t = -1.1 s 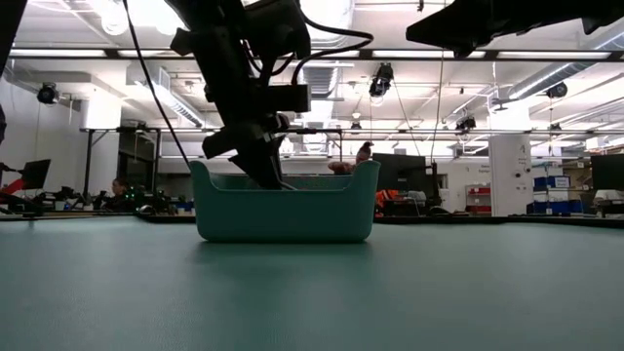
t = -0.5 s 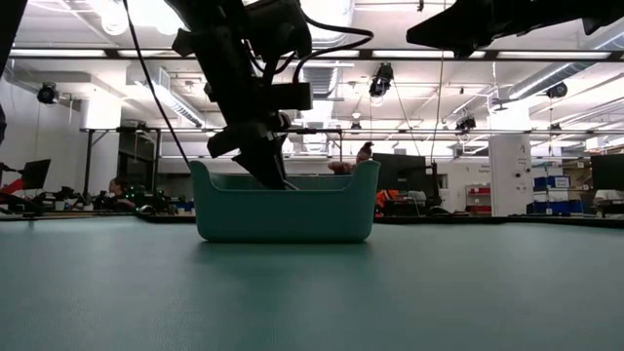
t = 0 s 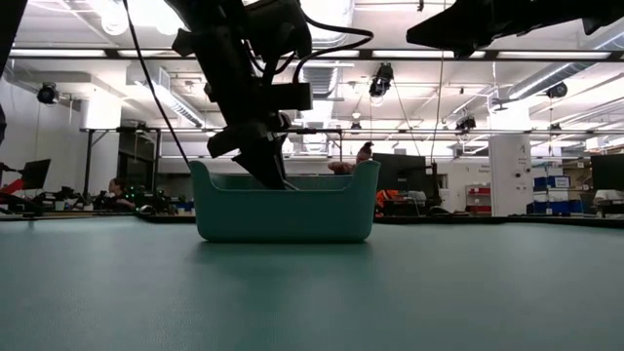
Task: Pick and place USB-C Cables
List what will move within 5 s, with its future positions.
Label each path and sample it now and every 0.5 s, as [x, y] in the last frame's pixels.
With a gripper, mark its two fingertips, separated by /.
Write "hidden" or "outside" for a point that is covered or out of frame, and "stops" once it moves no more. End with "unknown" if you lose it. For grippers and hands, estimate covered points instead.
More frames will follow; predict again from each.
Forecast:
robot's left gripper: [289, 181]/[288, 183] [289, 181]/[288, 183] [289, 181]/[288, 183] [290, 179]/[286, 185] [292, 159]/[289, 163] [290, 84]/[285, 82] [267, 19]/[264, 16] [234, 11]/[232, 10] [211, 5]/[210, 3] stops
robot's right gripper: [406, 33]/[405, 36] [406, 33]/[405, 36] [406, 33]/[405, 36] [406, 33]/[405, 36] [406, 33]/[405, 36] [409, 28]/[407, 31] [435, 21]/[432, 25] [452, 22]/[448, 26] [443, 32]/[443, 34] [443, 56]/[444, 57] [448, 77]/[449, 77]

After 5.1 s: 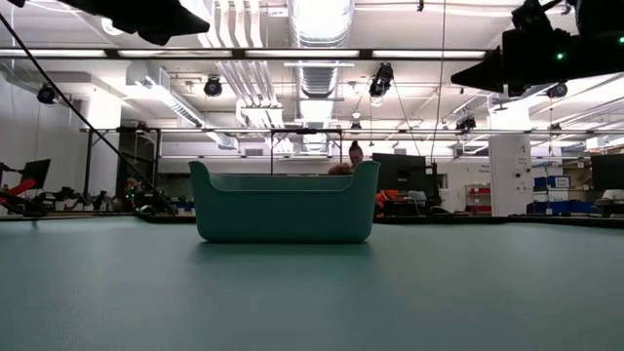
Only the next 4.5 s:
robot's left gripper: [206, 7]/[205, 6] [190, 5]/[188, 4] [161, 20]/[160, 19] [139, 33]/[138, 32] [148, 67]/[147, 66] [153, 85]/[152, 85] [155, 99]/[154, 99] [156, 111]/[155, 111] [156, 120]/[155, 121] [156, 126]/[155, 127]
robot's right gripper: [451, 77]/[452, 78] [465, 64]/[465, 65] [476, 76]/[476, 77] [477, 80]/[476, 81] [484, 51]/[483, 52] [478, 80]/[477, 82] [477, 86]/[475, 87] stops

